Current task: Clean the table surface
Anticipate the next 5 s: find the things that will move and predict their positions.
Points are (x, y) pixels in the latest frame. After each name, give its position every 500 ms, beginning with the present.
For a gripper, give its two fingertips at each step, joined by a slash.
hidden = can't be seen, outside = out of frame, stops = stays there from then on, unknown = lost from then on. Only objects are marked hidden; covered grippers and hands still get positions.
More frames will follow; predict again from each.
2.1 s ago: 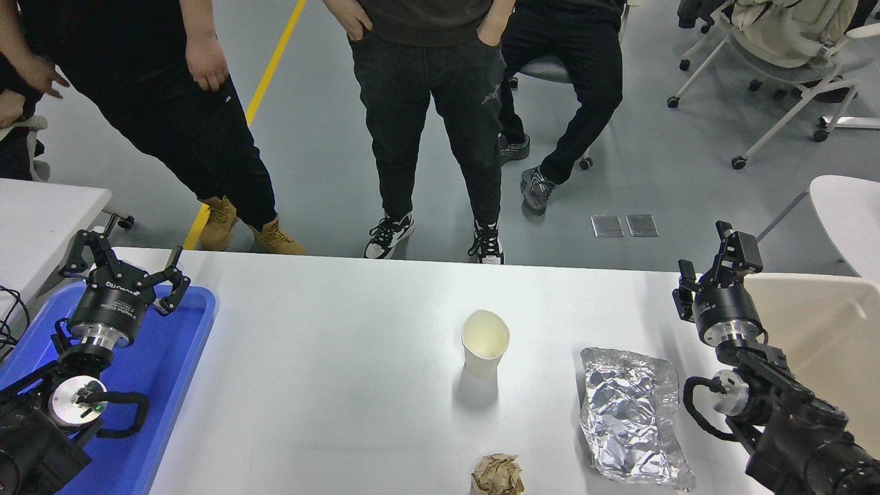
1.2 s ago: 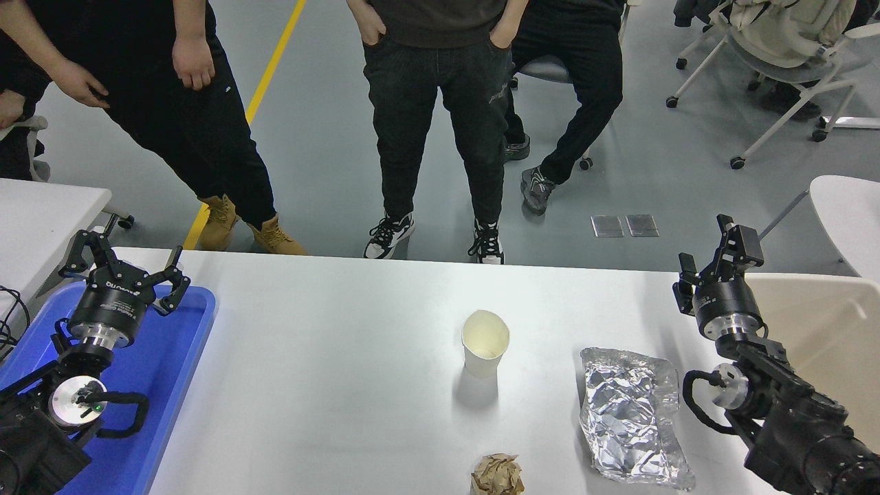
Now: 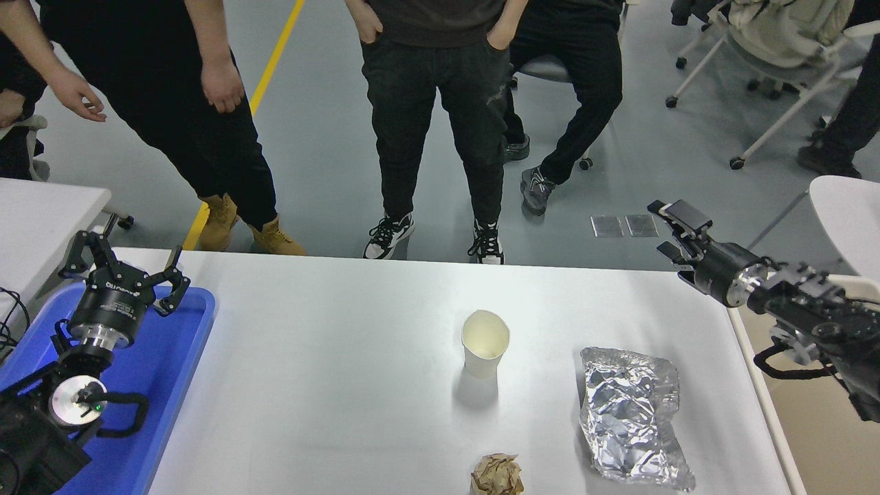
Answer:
white paper cup: (484, 344) (484, 344) (484, 344) (484, 344) (484, 344) (484, 344) (493, 343) (493, 335) (489, 323) (486, 295) (496, 263)
robot's right gripper: (648, 204)/(657, 241) (575, 233)/(610, 241) (487, 306)/(521, 286) (465, 324)/(499, 300) (471, 333)/(500, 313) (480, 339)/(496, 327) (498, 340)/(498, 340) (498, 336)/(498, 336) (493, 320)/(493, 320) (488, 298)/(488, 298) (503, 256)/(503, 256)

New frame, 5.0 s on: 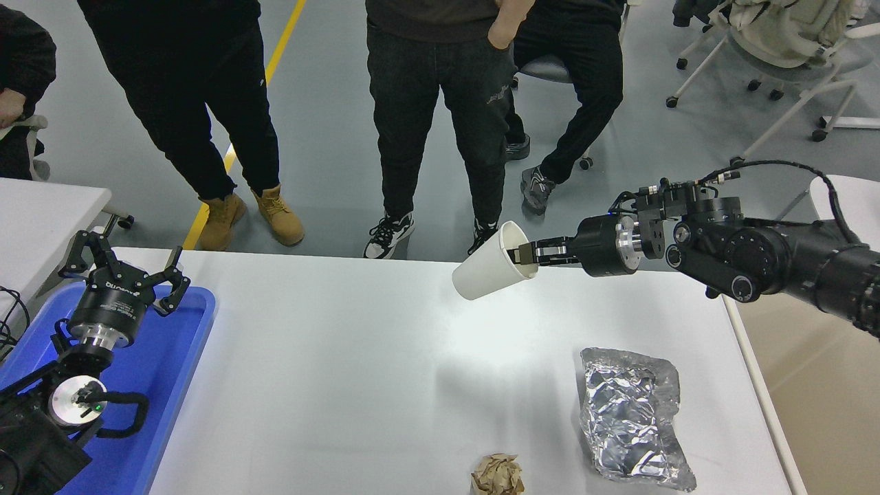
white paper cup: (496, 263) (528, 223) (615, 186) (729, 205) (822, 239) (863, 264) (870, 303) (869, 344) (866, 377) hidden hidden
robot's right gripper: (504, 256)/(504, 256) (535, 224)/(535, 224) (632, 189)/(632, 189) (749, 210)/(749, 210) (841, 250)/(841, 250) outside outside outside outside outside outside

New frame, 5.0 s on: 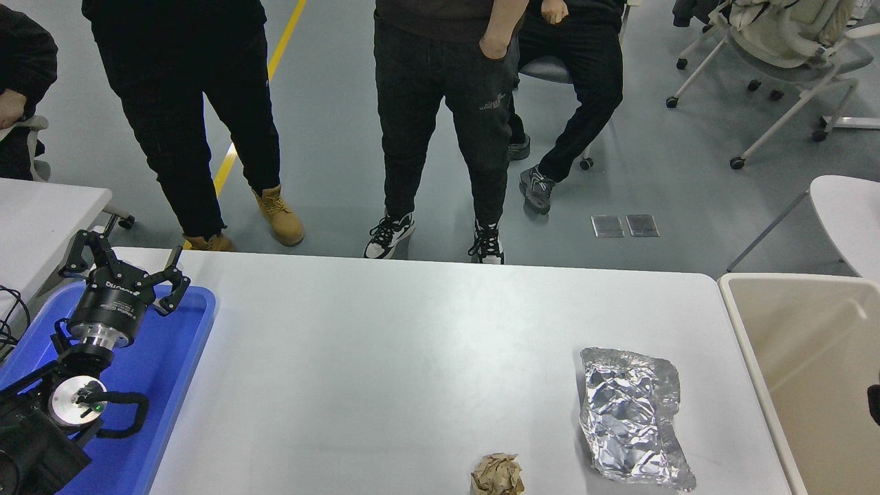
robot's right gripper: outside outside outside outside/(817, 102) (775, 148)/(731, 188) (754, 194)/(714, 233) (755, 193)/(714, 231) (792, 157)/(760, 201) (692, 192)/(710, 223) (670, 276)/(710, 281) (690, 357)/(729, 348)

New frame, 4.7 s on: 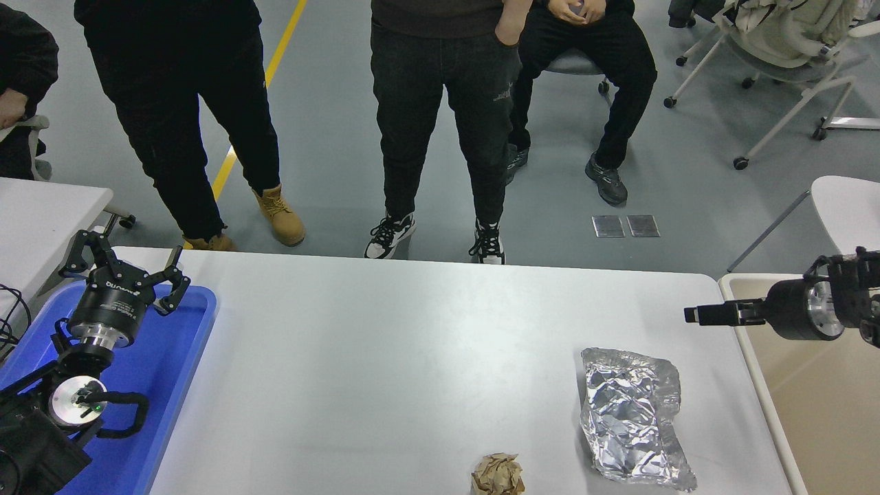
crumpled aluminum foil tray: (633, 418) (633, 418) (633, 418) (633, 418) (633, 418) (633, 418) (638, 423) (639, 422) (639, 388) (663, 319) (697, 254)
robot's right gripper: (680, 314)/(721, 310) (688, 371)/(725, 361) (674, 398)/(707, 390) (656, 418)/(687, 408) (649, 416)/(680, 407) (647, 413)/(661, 409) (659, 418)/(659, 418) (659, 418)/(659, 418) (656, 375)/(656, 375) (678, 313)/(678, 313) (713, 242)/(713, 242)

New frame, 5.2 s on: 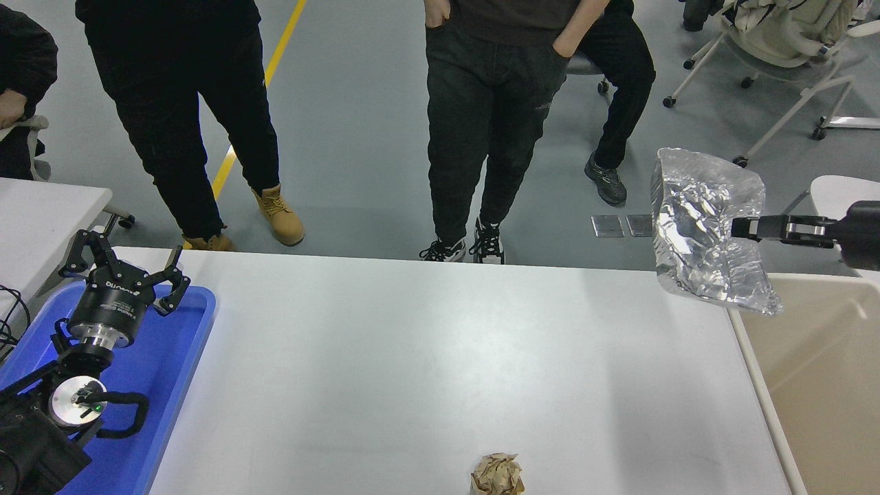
crumpled aluminum foil tray: (711, 231) (800, 215) (856, 242) (873, 272) (867, 319) (852, 359) (841, 374) (837, 382) (828, 388) (821, 391) hidden
robot's right gripper: (733, 227)/(733, 227) (825, 225)/(825, 225) outside outside outside outside outside outside outside (878, 391)/outside outside

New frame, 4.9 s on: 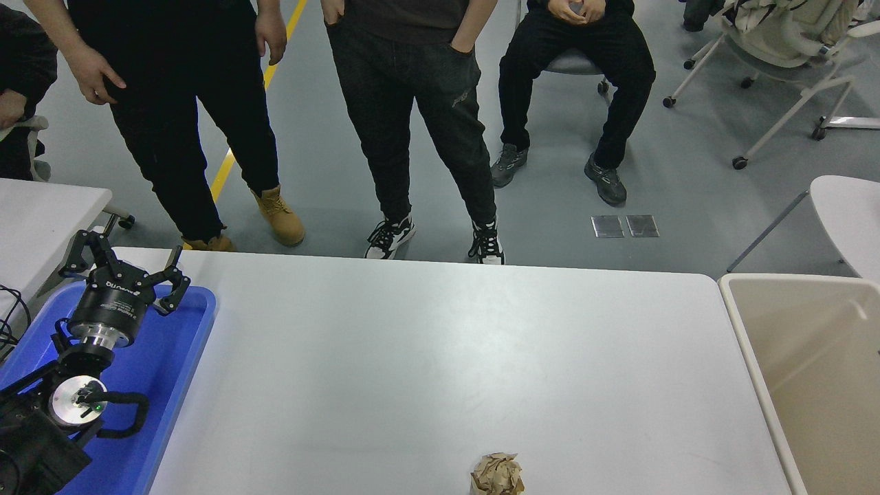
robot's right gripper: outside outside outside outside/(826, 100) (823, 84)/(754, 128) (787, 153)/(725, 187) (777, 183)/(718, 216) (810, 147)/(756, 190) (741, 101)/(718, 154) (623, 146)/(650, 177) (522, 247)/(562, 246)

